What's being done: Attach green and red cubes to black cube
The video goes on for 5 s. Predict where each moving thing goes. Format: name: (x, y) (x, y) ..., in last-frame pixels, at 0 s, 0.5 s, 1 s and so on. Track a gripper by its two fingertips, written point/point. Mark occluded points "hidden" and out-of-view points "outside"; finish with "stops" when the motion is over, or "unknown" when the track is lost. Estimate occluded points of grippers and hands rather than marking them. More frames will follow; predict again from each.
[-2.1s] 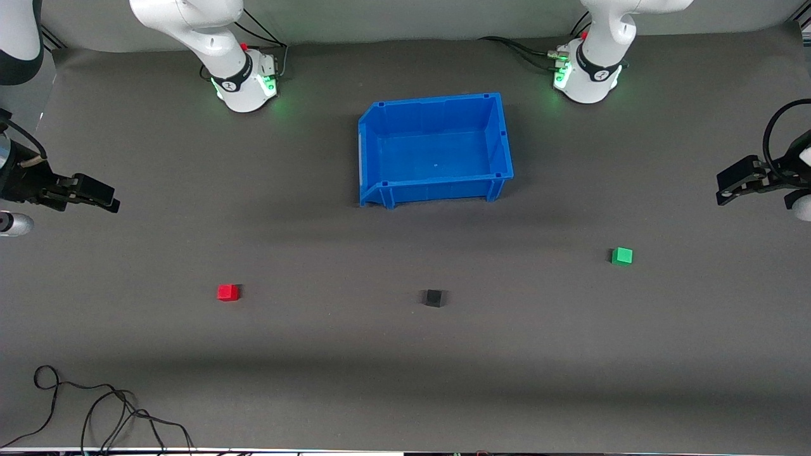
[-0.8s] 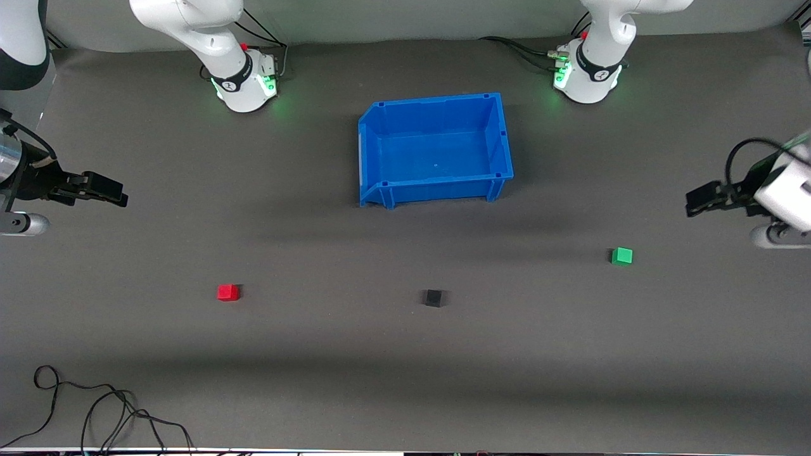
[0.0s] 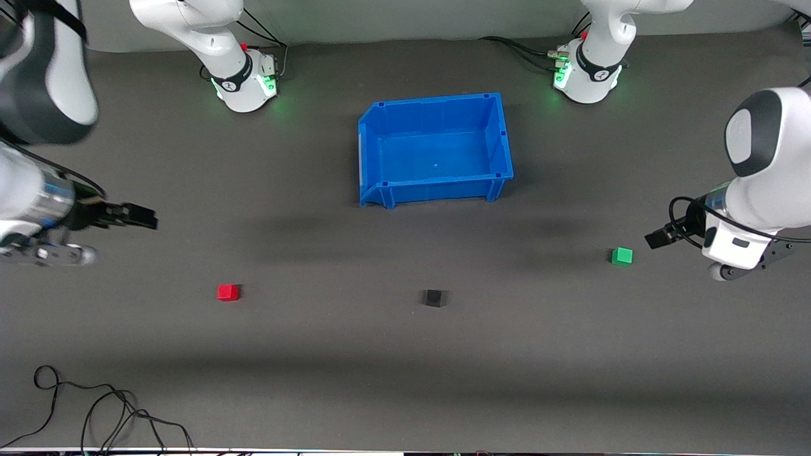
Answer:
red cube: (228, 293) (228, 293) (228, 293) (228, 293) (228, 293) (229, 292) (233, 294) (240, 299) (273, 300) (323, 298) (369, 293)
green cube: (622, 256) (622, 256) (622, 256) (622, 256) (622, 256) (622, 256) (622, 257) (622, 259) (592, 272) (543, 293) (496, 307)
robot's left gripper: (652, 239)/(691, 220) (652, 262)/(669, 231) (629, 268)/(635, 236) (631, 271)/(635, 247) (629, 273)/(632, 249) (630, 276)/(634, 252) (628, 275)/(631, 252) (626, 269)/(628, 256) (631, 283)/(631, 268) (557, 303)/(553, 288) (499, 316)/(496, 301)
robot's right gripper: (112, 224)/(155, 225) (165, 263)/(203, 263) (192, 286)/(226, 286) (205, 298)/(238, 298) (213, 300)/(245, 300) (216, 301)/(241, 301) (224, 303)/(237, 303) (230, 308)/(240, 313) (268, 307)/(274, 318) (327, 300)/(328, 313) (367, 288)/(366, 302)

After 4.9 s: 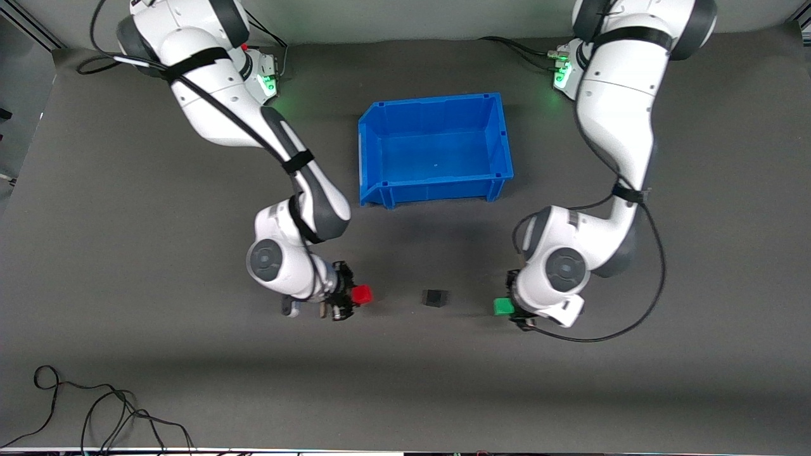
red cube: (361, 294) (397, 289) (410, 289) (415, 292) (419, 294) (423, 296) stops
green cube: (503, 307) (468, 309) (455, 307) (454, 303) (453, 299) stops
robot's left gripper: (512, 314)/(508, 300) (477, 319)/(475, 305) (462, 316)/(460, 303) (460, 307)/(458, 293) (461, 307)/(459, 293) (463, 308)/(461, 294) (456, 312)/(453, 280) (486, 308)/(492, 271) (578, 264)/(607, 235) (691, 213)/(737, 202) (704, 194)/(759, 189)
robot's right gripper: (357, 290)/(357, 305) (393, 286)/(391, 300) (406, 285)/(404, 298) (415, 287)/(413, 300) (416, 289)/(413, 303) (418, 292)/(415, 305) (424, 285)/(419, 315) (415, 281)/(411, 317) (288, 231)/(307, 272) (117, 183)/(159, 203) (66, 193)/(117, 195)

